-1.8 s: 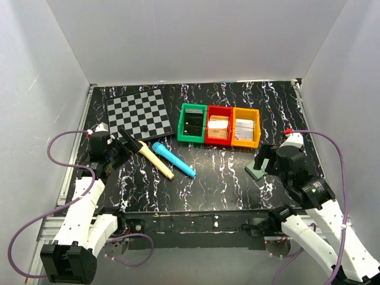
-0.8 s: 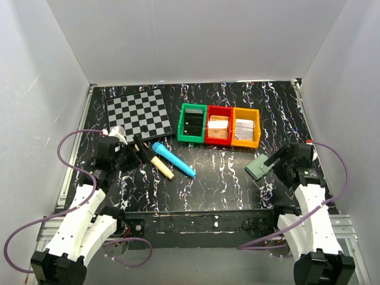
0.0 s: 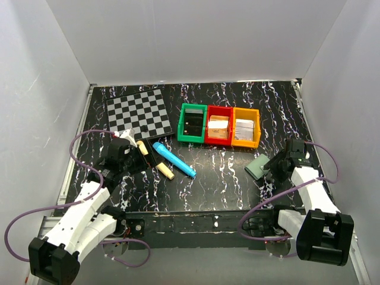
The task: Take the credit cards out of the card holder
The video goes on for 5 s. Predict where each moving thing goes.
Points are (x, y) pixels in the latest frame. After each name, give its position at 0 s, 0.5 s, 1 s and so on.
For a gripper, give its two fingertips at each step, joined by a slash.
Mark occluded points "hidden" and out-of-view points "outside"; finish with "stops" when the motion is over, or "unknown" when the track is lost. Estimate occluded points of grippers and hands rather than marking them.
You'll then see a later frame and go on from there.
green card holder: (258, 167) (258, 166) (241, 171) (221, 177) (214, 180) stops
robot's left gripper: (147, 165)/(164, 158) (148, 164)/(165, 157) (149, 167)/(165, 160) (163, 175)/(180, 172) (178, 182)/(197, 181) (193, 180)/(211, 180) (197, 180)/(214, 180) (200, 181)/(213, 181) (203, 182)/(212, 182) (204, 185)/(210, 185) (204, 186)/(209, 186)
robot's right gripper: (266, 169)/(272, 176) (265, 171)/(268, 174) (246, 173)/(249, 175) (225, 181)/(229, 182) (222, 179)/(232, 180) (226, 183)/(235, 184) (223, 179)/(231, 181) (220, 180)/(228, 181) (219, 179)/(226, 180) stops

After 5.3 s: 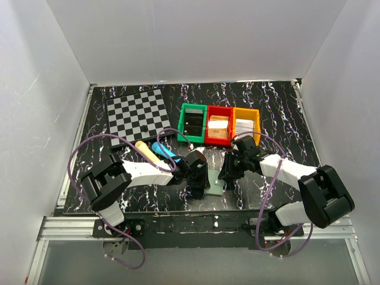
green card holder: (214, 182) (213, 183) (213, 184) (217, 187) (217, 179) (209, 179) (205, 179) (203, 180) (202, 183) (201, 180) (203, 167)
robot's left gripper: (204, 186)/(209, 186) (202, 187)/(208, 187) (192, 187)/(204, 187) (190, 182)/(205, 182) (187, 174)/(201, 175) (192, 167)/(202, 174) (198, 170)/(205, 180) (199, 171)/(202, 178) (200, 174)/(202, 178) (199, 176)/(200, 177) (200, 155)/(202, 156)
robot's right gripper: (219, 177)/(222, 178) (219, 177)/(219, 177) (219, 176)/(219, 176) (222, 179)/(222, 179) (221, 173)/(221, 173) (213, 171)/(213, 171) (210, 170)/(210, 170) (209, 171)/(209, 171) (209, 171)/(209, 171) (211, 171)/(215, 170) (219, 165)/(227, 160)

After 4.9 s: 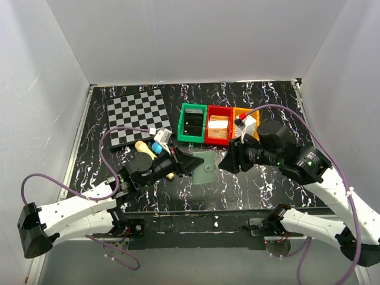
green card holder: (204, 167) (198, 162) (199, 160) (199, 160) (199, 162) (198, 163) (198, 163) (197, 163) (198, 163) (196, 165) (195, 167)
robot's left gripper: (201, 158)/(203, 159) (193, 153)/(195, 153) (195, 151)/(198, 150) (196, 152)/(199, 151) (195, 153)/(198, 153) (194, 155)/(197, 154) (194, 155)/(197, 154) (194, 156)/(196, 155) (193, 155)/(196, 154) (192, 156)/(194, 155) (183, 158)/(185, 158)
robot's right gripper: (219, 165)/(225, 161) (218, 153)/(232, 147) (203, 155)/(215, 150) (200, 157)/(212, 152) (199, 159)/(209, 154) (200, 159)/(207, 156) (201, 160)/(204, 159) (202, 160)/(202, 160) (207, 160)/(207, 160) (219, 161)/(219, 161) (211, 164)/(222, 159)

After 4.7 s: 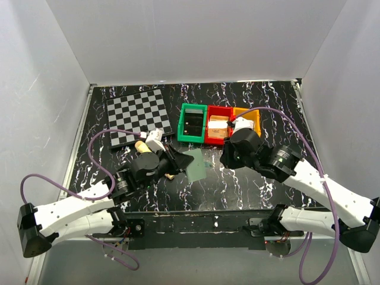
green card holder: (195, 165) (195, 168) (195, 171) (194, 173) (195, 176) (196, 178) (197, 179) (198, 177) (201, 176) (206, 175) (216, 170)
robot's left gripper: (190, 156)/(192, 156) (185, 158)/(187, 158) (192, 162)/(193, 163) (191, 163)/(192, 164) (193, 165)/(193, 166) (194, 168)/(193, 169) (196, 168)/(195, 169) (197, 166)/(196, 167) (200, 164)/(200, 165) (200, 160)/(196, 168) (203, 161)/(206, 166)
robot's right gripper: (221, 159)/(224, 159) (206, 166)/(217, 160) (204, 168)/(213, 163) (208, 171)/(217, 166) (208, 172)/(214, 167) (210, 172)/(216, 167) (211, 171)/(216, 166) (208, 173)/(212, 169) (206, 174)/(208, 172) (212, 174)/(212, 174) (222, 168)/(222, 168)

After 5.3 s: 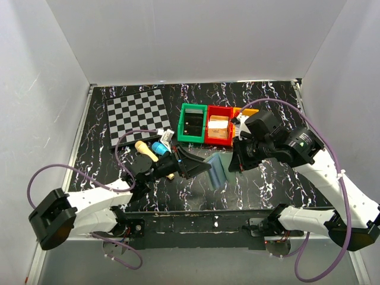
green card holder: (220, 170) (217, 173) (214, 173) (213, 174) (213, 173) (212, 172) (211, 173) (213, 174) stops
robot's left gripper: (207, 160)/(211, 165) (210, 163)/(211, 168) (206, 167)/(208, 173) (203, 169)/(205, 174) (203, 171)/(203, 173) (201, 170)/(203, 174) (202, 170)/(203, 175) (201, 171)/(202, 173) (202, 172)/(202, 173) (205, 170)/(205, 170) (199, 166)/(200, 167)
robot's right gripper: (230, 169)/(230, 169) (228, 172)/(228, 172) (223, 171)/(223, 171) (220, 171)/(220, 171) (219, 171)/(219, 171) (219, 171)/(219, 171) (219, 171)/(219, 171) (219, 171)/(219, 171) (218, 172)/(220, 172) (216, 170)/(221, 171) (218, 171)/(218, 171)

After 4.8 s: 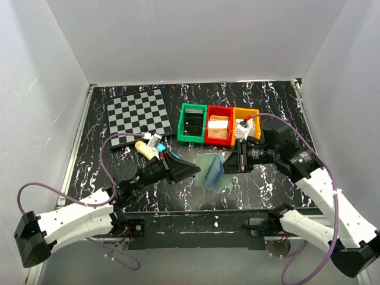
robot's left gripper: (200, 166)/(200, 167) (201, 165)/(203, 170) (205, 166)/(209, 173) (210, 167)/(218, 176) (210, 168)/(220, 177) (208, 167)/(218, 175) (210, 168)/(219, 176) (212, 170)/(218, 174) (212, 170)/(213, 171) (207, 171)/(208, 171) (210, 166)/(211, 167)

